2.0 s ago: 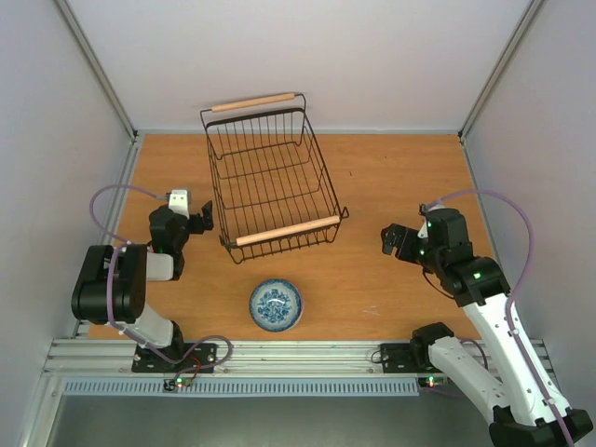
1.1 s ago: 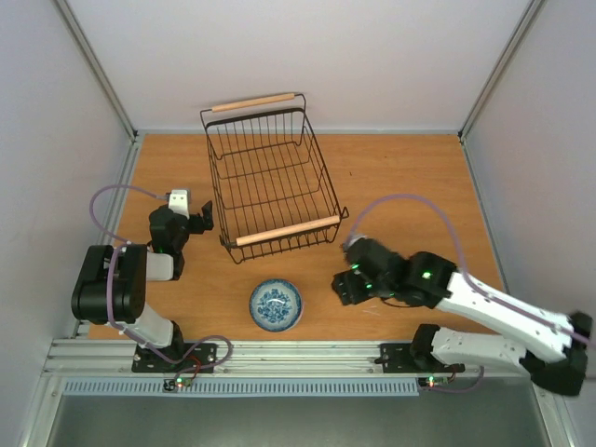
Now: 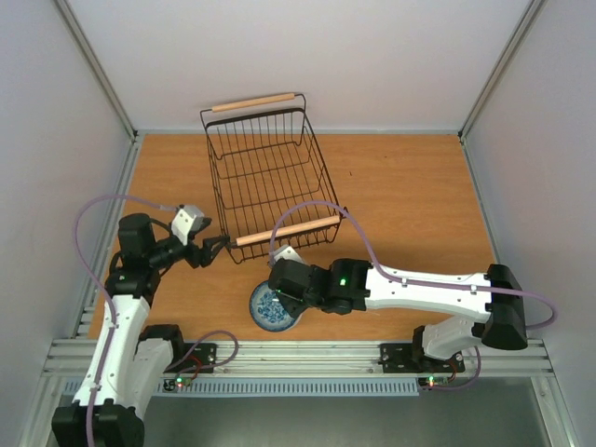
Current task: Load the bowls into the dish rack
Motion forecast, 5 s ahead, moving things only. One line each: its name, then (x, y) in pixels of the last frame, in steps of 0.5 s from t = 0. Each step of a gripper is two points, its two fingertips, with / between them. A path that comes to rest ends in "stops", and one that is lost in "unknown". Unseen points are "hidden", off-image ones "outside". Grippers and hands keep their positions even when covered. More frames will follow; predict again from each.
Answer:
robot's left gripper: (210, 218)/(227, 235) (218, 232)/(233, 253) (219, 233)/(234, 254) (219, 234)/(234, 256) (220, 236)/(235, 259) (221, 239)/(235, 262) (221, 239)/(235, 262) (221, 239)/(236, 262) (221, 239)/(236, 262) (221, 239)/(236, 263) (216, 229)/(233, 253)
robot's right gripper: (270, 296)/(282, 285) (273, 294)/(281, 286) (280, 288)/(281, 287) (282, 289)/(283, 288) (275, 291)/(276, 290) (272, 289)/(276, 284) (276, 287)/(277, 286) (276, 286)/(279, 283) (275, 288)/(279, 282) (276, 287)/(276, 287) (279, 280)/(279, 280)

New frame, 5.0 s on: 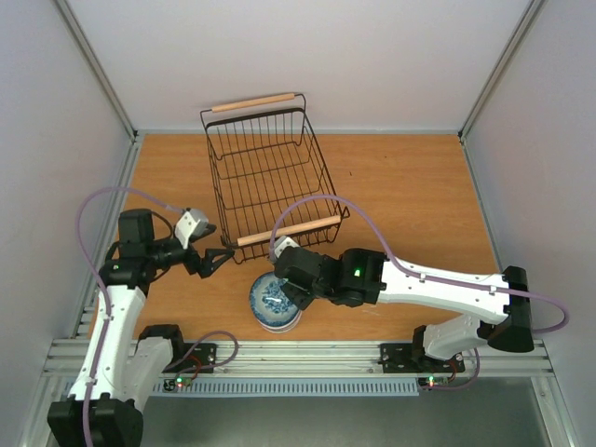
blue floral bowl: (276, 299) (262, 286) (253, 259) (246, 239) (241, 242) (236, 243) (235, 237) (234, 238) (231, 239) (233, 234) (245, 209)
robot's left gripper: (215, 226)/(233, 251) (218, 217)/(232, 243) (217, 209)/(231, 235) (222, 212)/(232, 231) (233, 228)/(233, 228) (232, 218)/(232, 219) (231, 218)/(231, 219) (230, 218)/(231, 219) (229, 219)/(229, 219) (225, 215)/(226, 216) (215, 194)/(231, 220)
robot's right gripper: (278, 280)/(278, 280) (265, 263)/(265, 263) (251, 235)/(251, 235) (247, 215)/(247, 215) (231, 215)/(231, 215) (264, 216)/(288, 190) (243, 231)/(258, 218) (231, 236)/(244, 224) (223, 239)/(240, 227) (224, 241)/(235, 235) (222, 242)/(235, 234)

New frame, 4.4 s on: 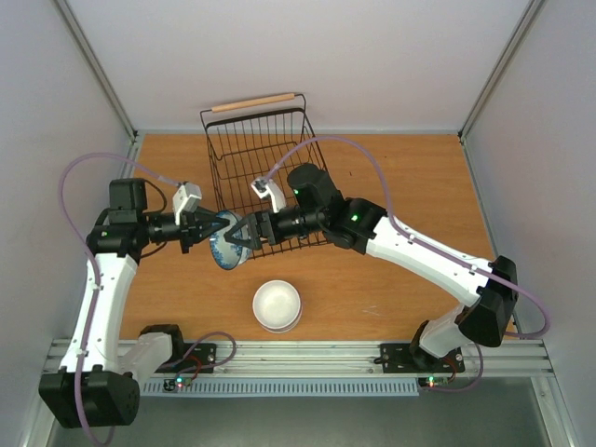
blue floral bowl: (230, 240) (241, 216) (253, 191) (274, 172) (291, 171) (293, 176) (295, 181) stops
robot's left gripper: (227, 218)/(228, 219) (225, 213)/(225, 214) (202, 189)/(226, 215) (199, 193)/(225, 217) (202, 195)/(227, 218) (202, 195)/(227, 218) (201, 194)/(227, 218) (201, 194)/(226, 218) (203, 195)/(228, 220) stops
robot's right gripper: (221, 242)/(236, 232) (223, 240)/(236, 234) (225, 196)/(242, 187) (249, 174)/(267, 160) (277, 169)/(292, 154) (286, 175)/(298, 158) (279, 184)/(297, 159) (268, 147)/(297, 124) (268, 257)/(279, 244) (282, 286)/(291, 276) (278, 293)/(285, 286)

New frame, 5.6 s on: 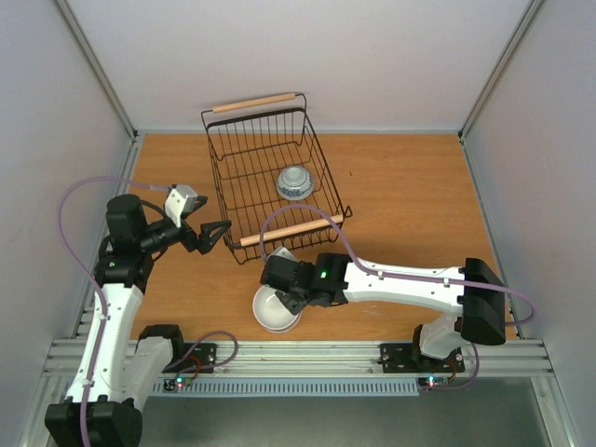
plain white bowl: (276, 305) (270, 292) (251, 258) (235, 242) (225, 248) (226, 251) (227, 252) (227, 252) (226, 250) (228, 204) (252, 197)
robot's left gripper: (205, 196)/(229, 220) (208, 199)/(230, 224) (218, 207)/(231, 231) (219, 219)/(231, 242) (218, 231)/(218, 231) (221, 231)/(222, 232) (223, 232)/(224, 232) (224, 232)/(225, 233) (221, 229)/(222, 230) (195, 207)/(223, 233) (186, 202)/(218, 223)
robot's right gripper: (281, 291)/(281, 291) (277, 279)/(277, 279) (257, 238)/(257, 238) (235, 219)/(235, 219) (231, 223)/(239, 213) (252, 242)/(272, 217) (235, 252)/(246, 232) (225, 260)/(234, 240) (225, 255)/(231, 245) (218, 211)/(231, 198) (231, 198)/(246, 182)

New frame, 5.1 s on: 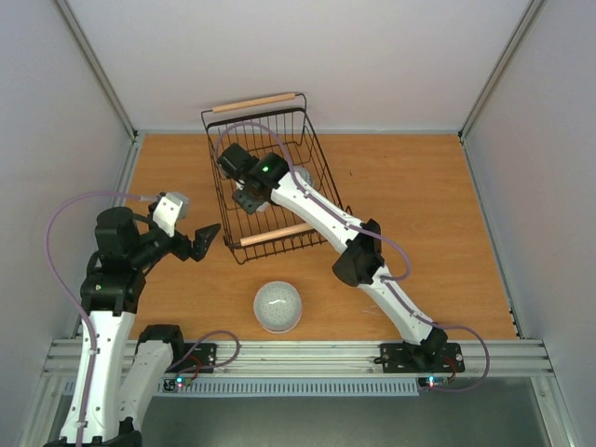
grey speckled bowl: (277, 306) (277, 306) (277, 306) (277, 306) (277, 306) (277, 306) (277, 306) (274, 300) (268, 289) (261, 278) (242, 260)
robot's left gripper: (187, 202)/(218, 224) (188, 203)/(219, 224) (190, 203)/(220, 224) (190, 203)/(220, 224) (193, 204)/(222, 227) (198, 207)/(225, 230) (198, 207)/(225, 230) (199, 207)/(226, 230) (200, 208)/(226, 231) (211, 218)/(231, 244) (215, 225)/(232, 253)
robot's right gripper: (238, 199)/(251, 184) (250, 204)/(261, 188) (249, 205)/(261, 187) (240, 214)/(258, 188) (248, 187)/(272, 164) (271, 276)/(283, 263) (280, 288)/(289, 279) (283, 293)/(286, 290) (283, 291)/(283, 291) (270, 261)/(270, 261) (245, 239)/(245, 239)

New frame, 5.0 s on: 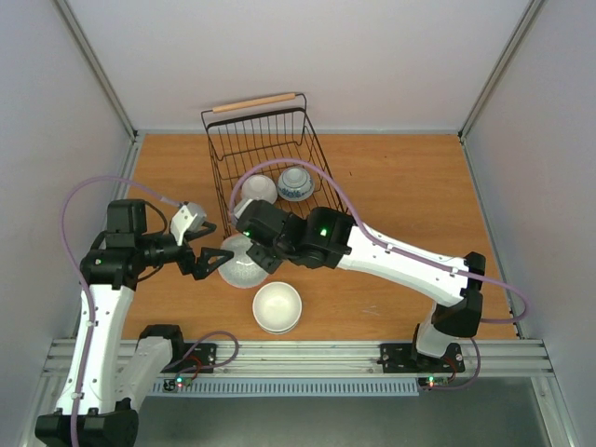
grey speckled bowl: (243, 261) (228, 255) (229, 264) (230, 270) (229, 273) (229, 274) (231, 271) (243, 243) (261, 198) (275, 172) (286, 176)
robot's left gripper: (215, 225)/(232, 253) (221, 237)/(225, 244) (224, 245)/(224, 245) (227, 251)/(227, 252) (227, 251)/(228, 252) (226, 251)/(227, 252) (224, 248)/(225, 250) (200, 215)/(225, 244) (192, 211)/(221, 235) stops
robot's right gripper: (247, 242)/(247, 242) (237, 232)/(237, 232) (225, 251)/(246, 220) (238, 276)/(254, 248) (231, 279)/(242, 257) (228, 278)/(244, 257) (228, 277)/(236, 266) (243, 214)/(258, 204) (239, 169)/(257, 155) (257, 166)/(272, 151) (265, 172)/(283, 156)

